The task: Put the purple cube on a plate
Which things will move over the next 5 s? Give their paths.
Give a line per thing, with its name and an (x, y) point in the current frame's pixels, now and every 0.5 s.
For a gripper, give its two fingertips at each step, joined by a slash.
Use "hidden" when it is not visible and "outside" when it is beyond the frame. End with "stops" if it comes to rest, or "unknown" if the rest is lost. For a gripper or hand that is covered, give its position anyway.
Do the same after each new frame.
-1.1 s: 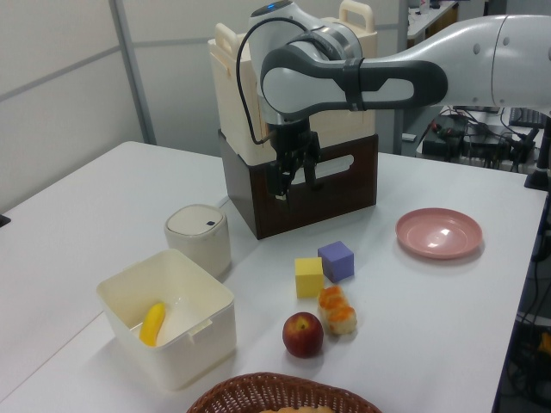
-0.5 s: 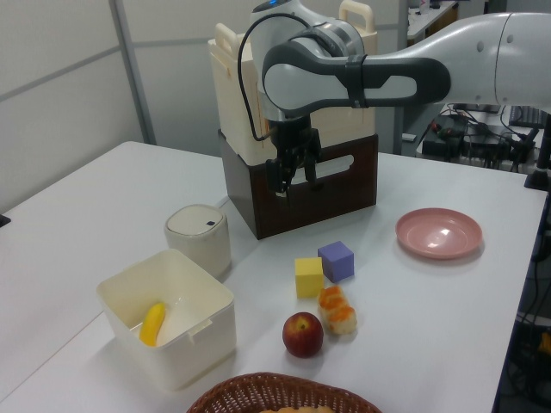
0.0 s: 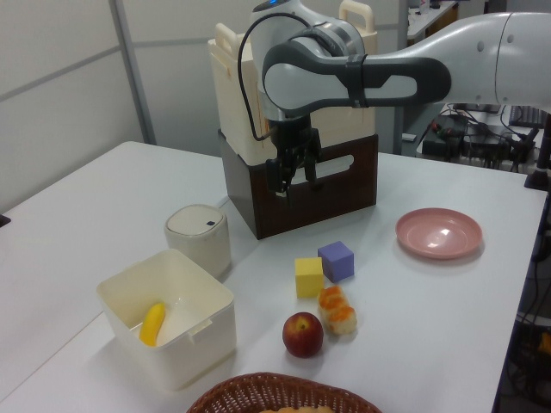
purple cube: (336, 262) (336, 262) (336, 262) (336, 262) (336, 262) (336, 262) (336, 262) (336, 262) (349, 242) (396, 218) (423, 217)
gripper: (311, 181)/(287, 204) (311, 180)/(288, 203) (312, 178)/(290, 202) (317, 186)/(305, 210) (340, 190)/(340, 212) (351, 221)/(357, 241) (339, 235)/(347, 255) (335, 248)/(341, 261) (348, 230)/(352, 241) (396, 201)/(399, 212) (427, 199)/(430, 210)

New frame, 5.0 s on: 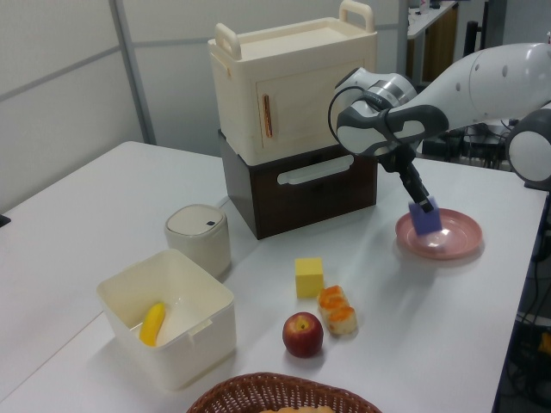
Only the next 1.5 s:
purple cube: (424, 217) (434, 234) stops
gripper: (426, 198)/(430, 210) (410, 177)/(411, 197) (364, 162)/(363, 186) (354, 151)/(343, 174)

